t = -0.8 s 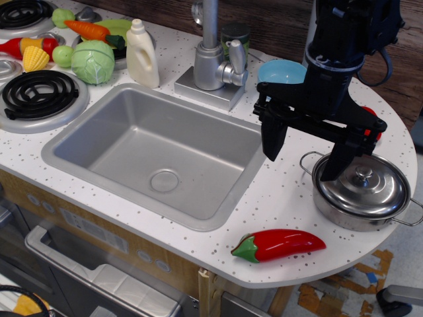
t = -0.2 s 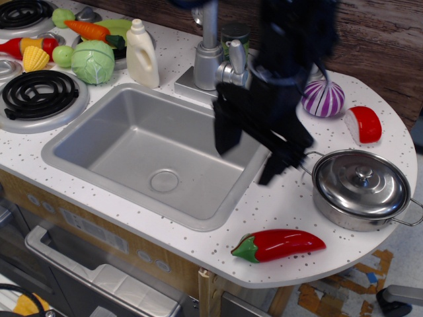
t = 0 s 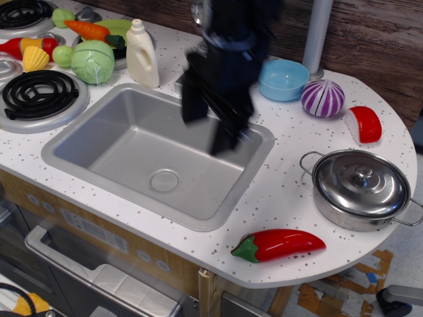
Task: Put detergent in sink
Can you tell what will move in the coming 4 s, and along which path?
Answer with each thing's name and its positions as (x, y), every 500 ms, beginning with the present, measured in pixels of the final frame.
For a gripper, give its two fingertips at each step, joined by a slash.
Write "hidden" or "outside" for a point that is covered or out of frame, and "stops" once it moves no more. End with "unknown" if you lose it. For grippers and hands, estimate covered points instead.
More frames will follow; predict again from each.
cream detergent bottle: (142, 56) (142, 56) (142, 56) (142, 56) (143, 57) (145, 58) (144, 44) (142, 70) (147, 113)
black robot gripper: (187, 124)/(214, 155) (161, 60)/(162, 86) (159, 36)/(141, 60) (162, 26)/(134, 48) (158, 32)/(134, 50) (151, 41)/(136, 54) (147, 30)/(137, 39) (146, 52)/(136, 62) (149, 100)/(140, 110)

